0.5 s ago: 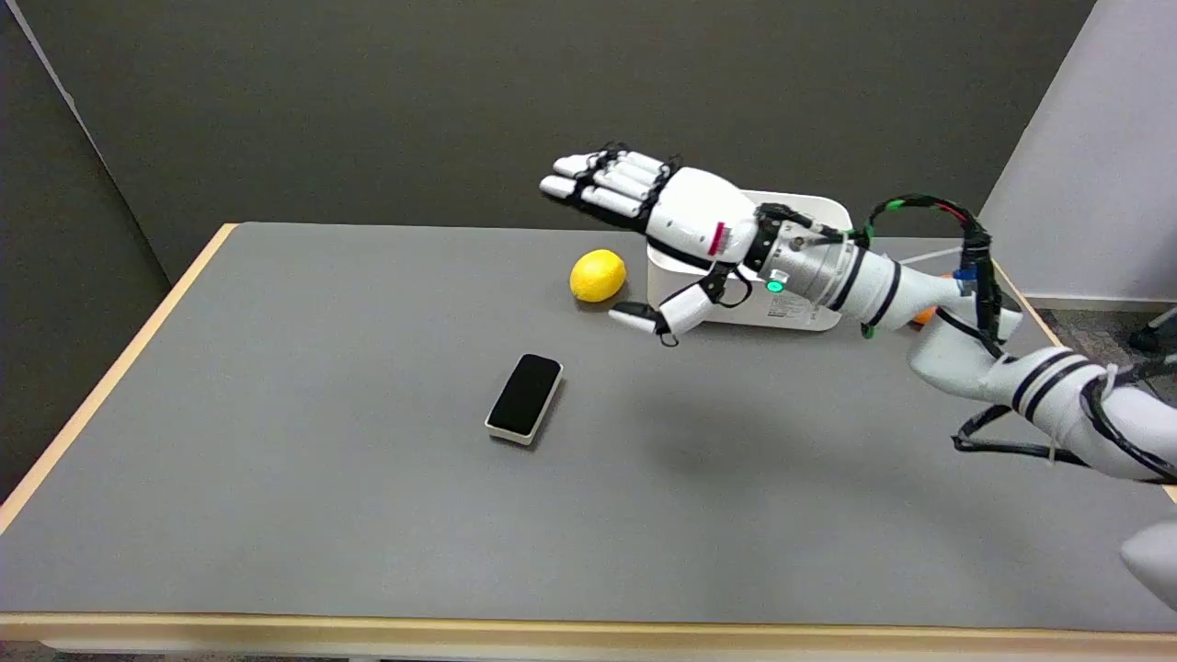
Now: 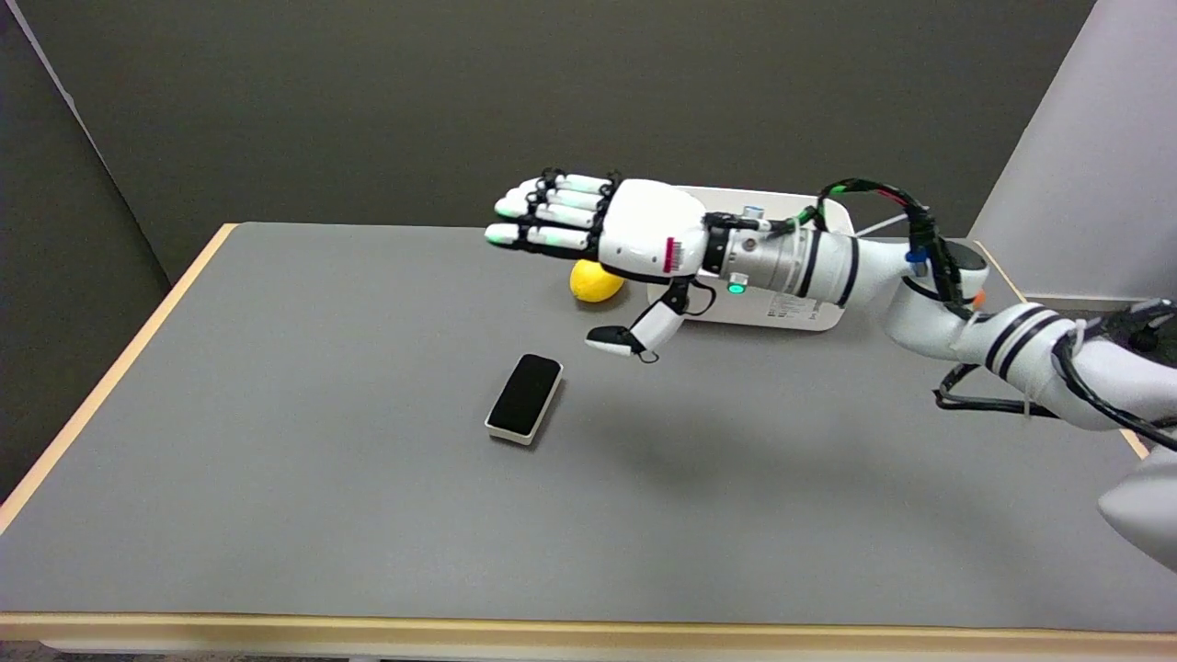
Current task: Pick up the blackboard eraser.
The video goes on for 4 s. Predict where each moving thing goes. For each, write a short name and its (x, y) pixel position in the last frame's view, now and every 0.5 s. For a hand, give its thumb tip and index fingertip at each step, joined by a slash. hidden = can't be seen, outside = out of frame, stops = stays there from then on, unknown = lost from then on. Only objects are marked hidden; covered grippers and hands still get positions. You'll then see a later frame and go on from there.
white robot hand: (588, 340)/(489, 234) (571, 361)/(469, 271) (553, 382)/(449, 308) (555, 405)/(456, 342) (569, 415)/(472, 354) (568, 420)/(473, 360) (554, 418)/(469, 367) (542, 405)/(486, 372) (541, 407)/(497, 366)

